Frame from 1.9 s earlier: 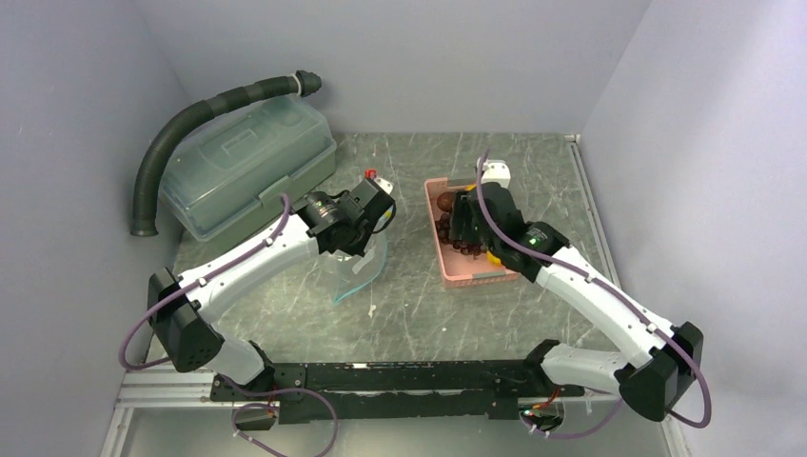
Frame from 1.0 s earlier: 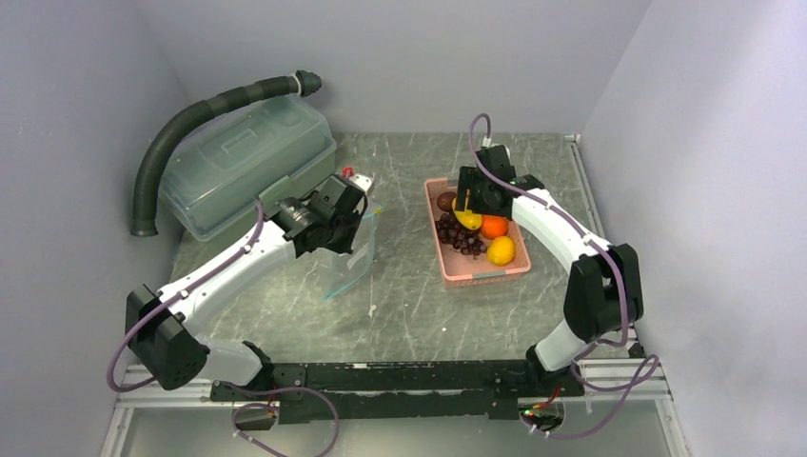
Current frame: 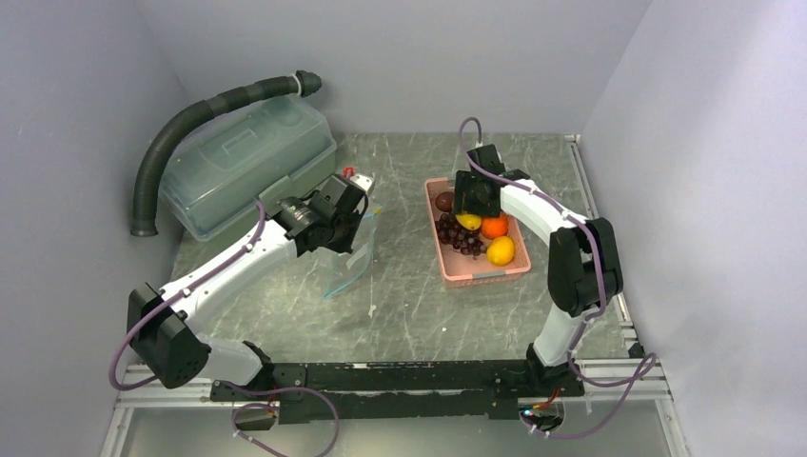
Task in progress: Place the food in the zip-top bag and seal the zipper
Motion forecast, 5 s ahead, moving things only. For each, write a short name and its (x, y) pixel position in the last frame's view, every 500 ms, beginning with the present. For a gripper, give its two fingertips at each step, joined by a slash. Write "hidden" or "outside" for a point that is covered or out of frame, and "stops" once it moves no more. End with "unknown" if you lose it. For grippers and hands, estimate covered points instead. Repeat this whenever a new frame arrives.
oblong yellow mango: (467, 215) (449, 217) (424, 230) (390, 261) (372, 265) (366, 252) (360, 248) (345, 251) (334, 252) stops
robot's right gripper: (458, 212)/(481, 214) (452, 197)/(476, 198) (417, 239)/(438, 233) (384, 268)/(402, 261) (364, 266)/(384, 264) (358, 248)/(379, 254) (351, 242)/(372, 250) (347, 237)/(373, 248) (350, 233)/(376, 243) (383, 232)/(411, 237) (434, 232)/(467, 235)

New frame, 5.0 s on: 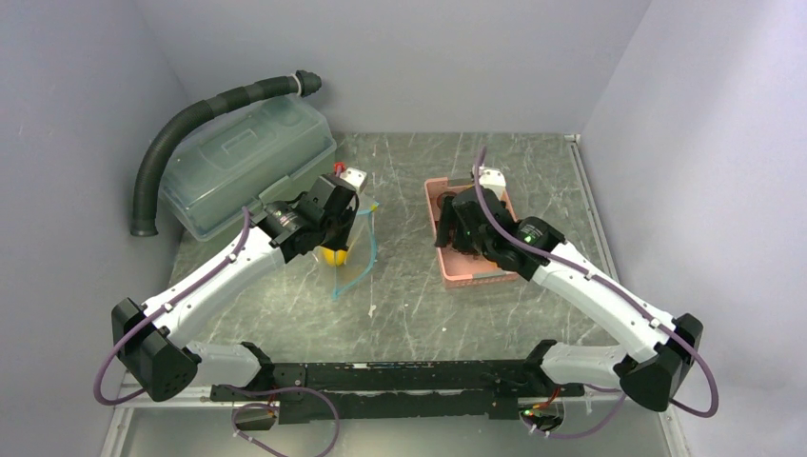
round yellow lemon: hidden (501, 250) (501, 250) (501, 250) (501, 250) (499, 248) (492, 232) (433, 239) (387, 253) (371, 249) (363, 238)
robot's right gripper: (440, 232)/(473, 235) (476, 238)/(510, 248) (483, 240)/(514, 252) (484, 244)/(513, 256) (491, 247)/(513, 256) (494, 241)/(515, 251) (485, 224)/(506, 234) (427, 240)/(448, 240) (383, 257)/(402, 251) (358, 260)/(378, 255) (353, 245)/(374, 243)

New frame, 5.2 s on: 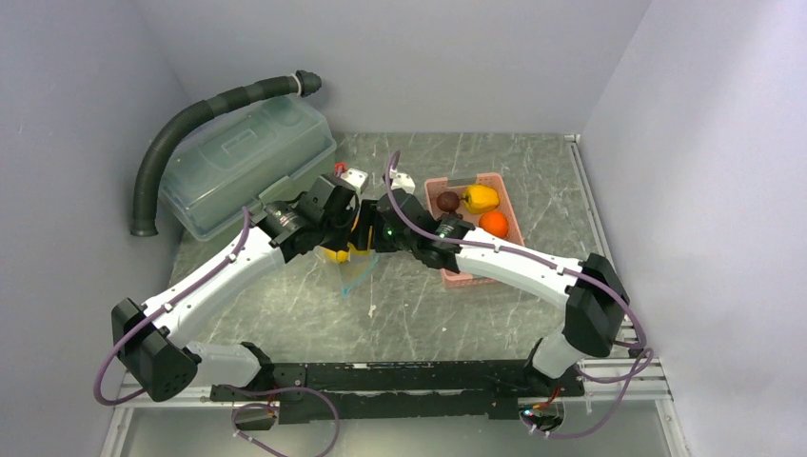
clear zip-top bag with blue zipper: (349, 249) (349, 250) (351, 250) (351, 250) (351, 250) (349, 250) (351, 236) (353, 219) (358, 230) (362, 252) (360, 241)
oblong yellow mango: (335, 249) (332, 251) (333, 251) (333, 251) (333, 251) (330, 251) (334, 236) (338, 218) (354, 236) (350, 254) (345, 238)
round yellow lemon: (361, 235) (339, 264) (342, 266) (342, 266) (342, 266) (339, 265) (342, 251) (345, 236) (358, 251) (358, 263) (354, 251)
robot's left gripper: (344, 238)/(344, 238) (344, 238)/(344, 238) (344, 238)/(344, 238) (344, 239)/(344, 239) (344, 239)/(344, 239) (344, 239)/(344, 239) (335, 232)/(335, 232) (327, 206)/(327, 206) (339, 230)/(339, 230) (344, 253)/(344, 253) (338, 237)/(338, 237)
robot's right gripper: (351, 238)/(373, 238) (349, 234)/(377, 235) (352, 240)/(380, 240) (369, 252)/(394, 251) (367, 261)/(388, 260) (372, 260)/(374, 260) (377, 243)/(377, 243) (379, 227)/(380, 227) (383, 228)/(383, 228) (393, 257)/(394, 257) (390, 249)/(390, 249)

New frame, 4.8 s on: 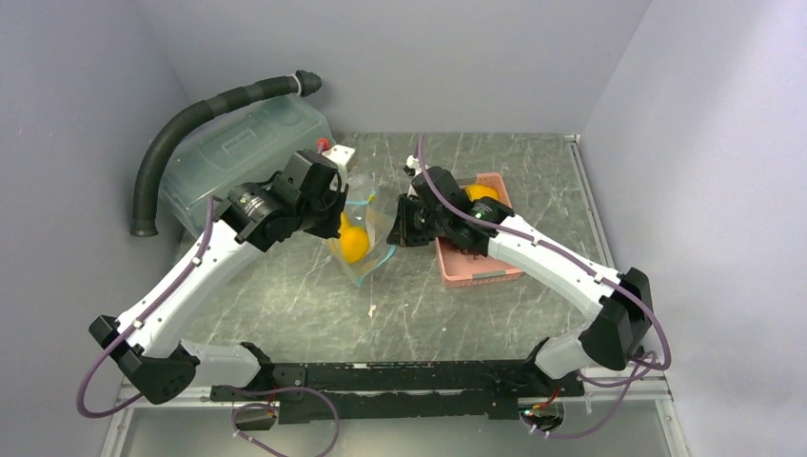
clear zip-top bag with blue zipper: (361, 235) (359, 251) (353, 254) stops
oblong yellow mango: (345, 230) (344, 252) (344, 246) (343, 249) (342, 251) (340, 254) (339, 252) (339, 252) (340, 252) (345, 247) (343, 245)
round yellow lemon: (354, 244) (354, 262) (347, 266) (349, 264) stops
robot's left gripper: (340, 225)/(340, 225) (338, 246)/(338, 246) (339, 244)/(339, 244) (342, 236)/(342, 236) (344, 227)/(344, 227) (345, 237)/(345, 237) (346, 236)/(346, 236) (345, 237)/(345, 237) (344, 238)/(344, 238) (333, 240)/(344, 243) (338, 252)/(346, 254)
robot's right gripper: (390, 240)/(390, 240) (387, 256)/(391, 256) (390, 237)/(411, 235) (440, 218)/(466, 219) (453, 215)/(483, 218) (428, 213)/(456, 213) (382, 222)/(407, 218) (365, 243)/(387, 237) (374, 239)/(374, 239) (371, 236)/(371, 236) (367, 237)/(368, 237)

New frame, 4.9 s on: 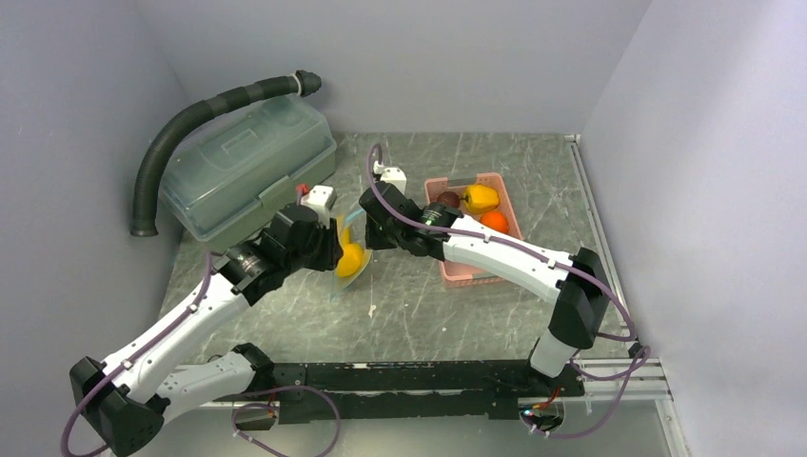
clear zip-top bag with blue zipper: (351, 251) (349, 251) (348, 252) (346, 252) (342, 257) (337, 264) (340, 263) (345, 260) stops
oblong yellow mango: (343, 245) (344, 247) (340, 252) (335, 257) (326, 266) (314, 277) (316, 276) (322, 271) (322, 270) (322, 267) (323, 264)
round yellow lemon: (349, 260) (349, 260) (344, 261) (339, 262) (334, 269) (327, 278) (331, 276) stops
robot's left gripper: (334, 250)/(342, 252) (336, 244)/(344, 246) (337, 248)/(342, 249) (334, 245)/(334, 245) (325, 229)/(325, 229) (331, 249)/(331, 249) (334, 245)/(334, 245) stops
robot's right gripper: (368, 237)/(368, 237) (368, 238)/(368, 238) (366, 237)/(367, 237) (367, 238)/(367, 238) (359, 233)/(360, 233) (371, 251)/(374, 251) (379, 230)/(397, 229) (436, 217)/(461, 218) (459, 219)/(494, 224) (471, 222)/(506, 226) (474, 220)/(509, 222)

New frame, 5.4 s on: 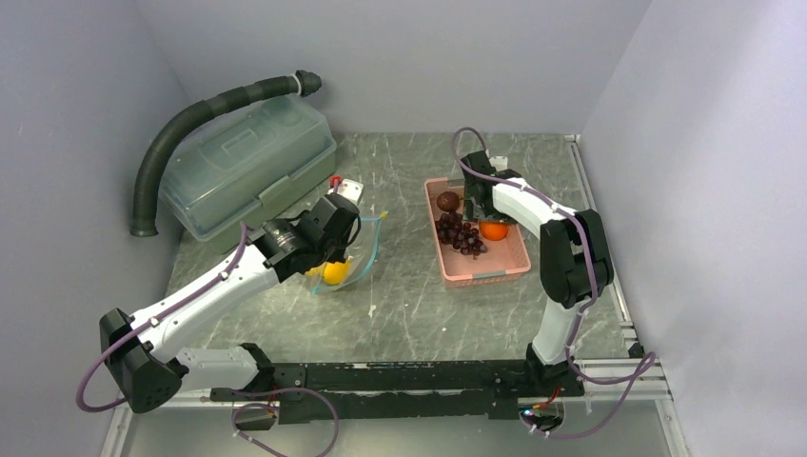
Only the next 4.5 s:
orange fruit: (494, 227) (494, 225) (487, 214) (446, 209) (401, 226) (370, 242) (360, 240) (358, 234) (355, 236) (344, 245)
robot's right gripper: (479, 220)/(510, 222) (483, 219)/(506, 220) (481, 204)/(505, 207) (439, 201)/(464, 201) (394, 221)/(416, 216) (361, 240)/(381, 235) (350, 234)/(372, 232) (347, 225)/(371, 226) (348, 224)/(377, 229) (347, 225)/(377, 229)

